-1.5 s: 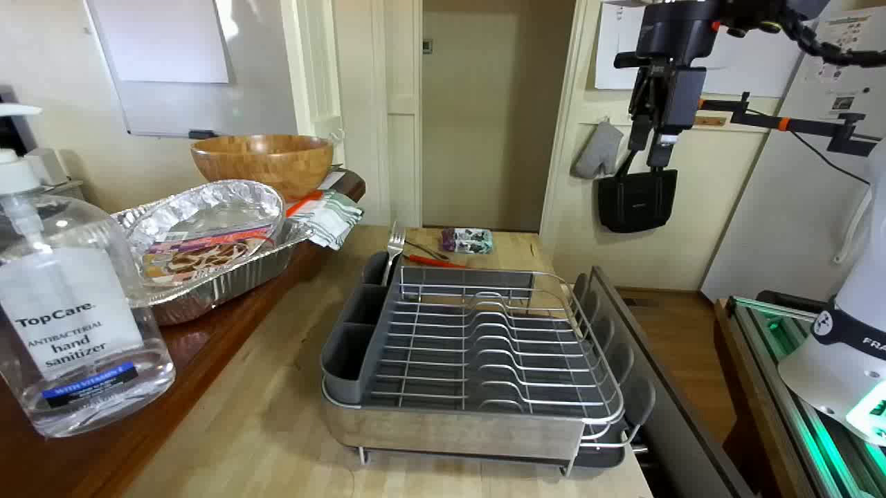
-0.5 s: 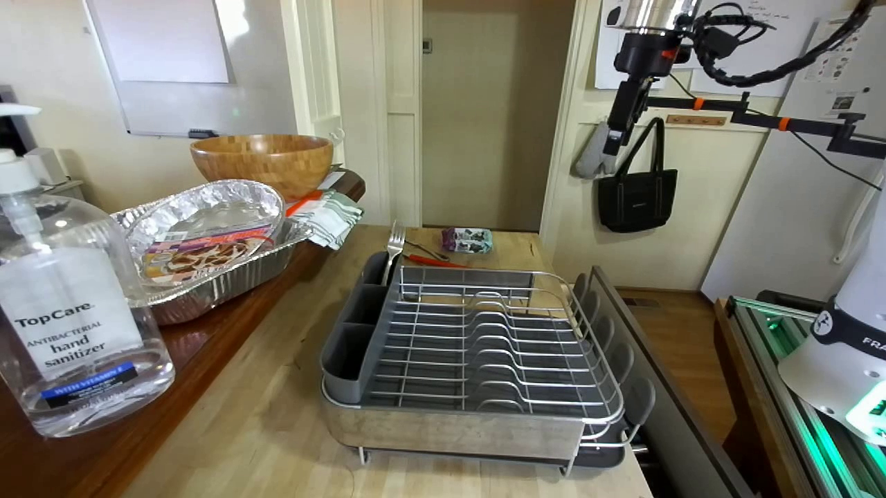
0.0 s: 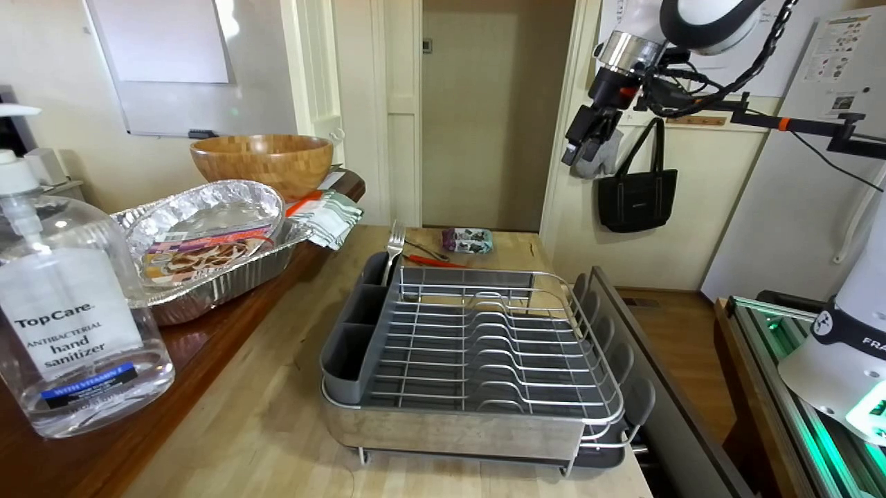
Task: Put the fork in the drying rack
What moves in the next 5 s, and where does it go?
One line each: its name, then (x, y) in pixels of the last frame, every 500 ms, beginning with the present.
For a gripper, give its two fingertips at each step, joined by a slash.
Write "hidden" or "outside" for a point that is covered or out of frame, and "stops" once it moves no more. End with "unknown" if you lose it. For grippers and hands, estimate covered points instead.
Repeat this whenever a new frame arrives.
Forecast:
gripper: (585, 161)/(567, 165) (555, 184)/(539, 191) (553, 184)/(536, 191) (526, 179)/(512, 188) (496, 192)/(477, 201) (472, 206)/(448, 210) (458, 220)/(433, 222) (449, 239)/(423, 242) (445, 251)/(422, 255) (437, 257)/(414, 263) (430, 260)/(409, 267)

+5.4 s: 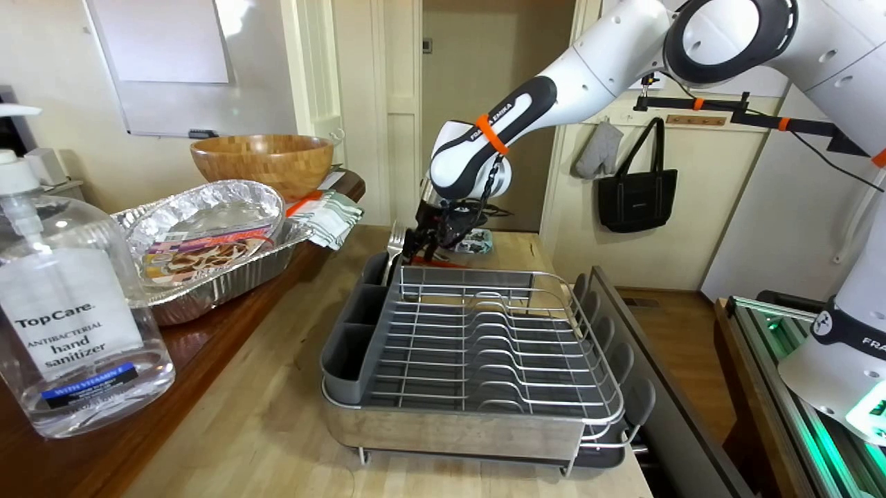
silver fork: (406, 261) (406, 261) (406, 261) (406, 261) (406, 261) (406, 261) (406, 261) (406, 261) (405, 259) (408, 247) (428, 221)
gripper: (427, 262)/(407, 270) (424, 263)/(405, 273) (418, 262)/(400, 273) (413, 266)/(401, 274) (407, 267)/(401, 271) (414, 265)/(400, 274) (416, 264)/(401, 274) (411, 266)/(406, 269) (408, 268)/(406, 269) (410, 247)/(409, 249) (432, 222)/(432, 224)

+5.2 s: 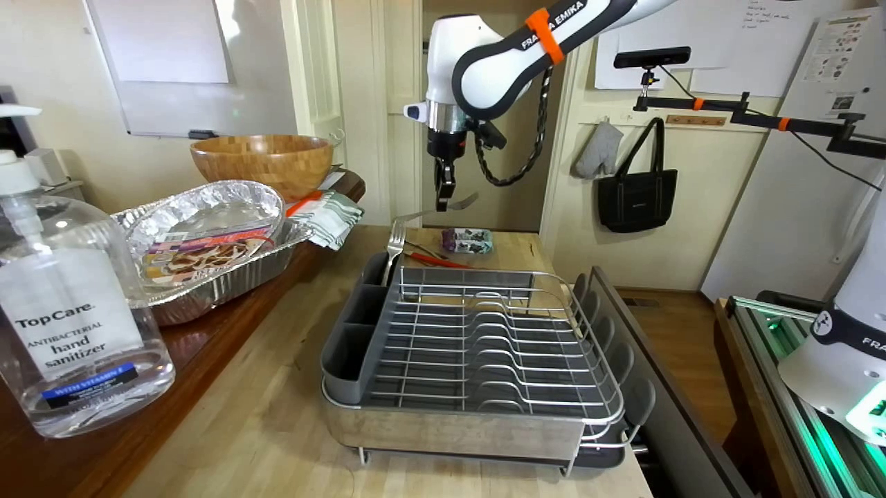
silver fork: (439, 209) (447, 184) (441, 186) (435, 194) (426, 199) (415, 210) (405, 220) (391, 231) (383, 241) (381, 248) (381, 252)
gripper: (441, 209)/(441, 211) (450, 181)/(452, 183) (445, 177)/(448, 178) (443, 176)/(447, 178) (431, 178)/(435, 179) (420, 185)/(424, 186) (407, 191)/(412, 192) (393, 201)/(398, 201) (380, 212)/(385, 212) (381, 218)/(386, 218) (382, 224)/(387, 225)

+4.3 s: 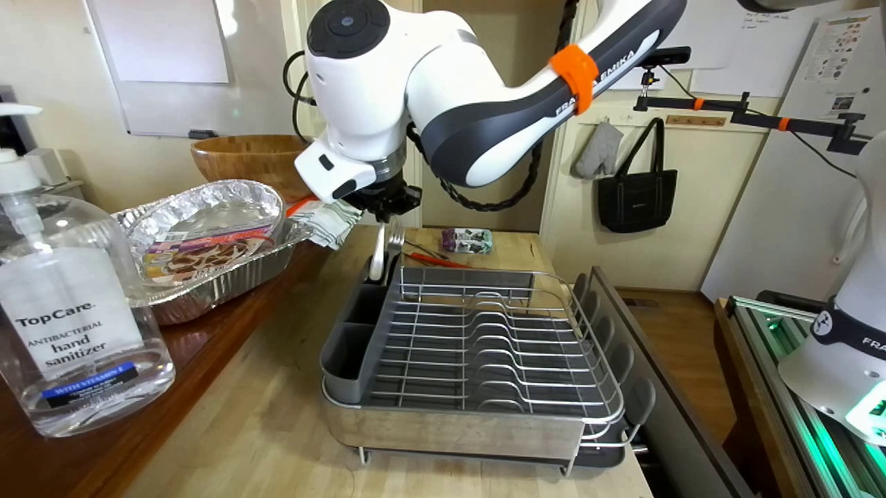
gripper: (380, 215)/(385, 216) (381, 220)/(386, 221) (384, 228)/(388, 229) (385, 234)/(389, 235) (383, 238)/(391, 240) (368, 233)/(399, 243) (354, 213)/(400, 234) (365, 181)/(401, 213) (383, 159)/(403, 195) (399, 153)/(400, 188) (413, 144)/(396, 168)

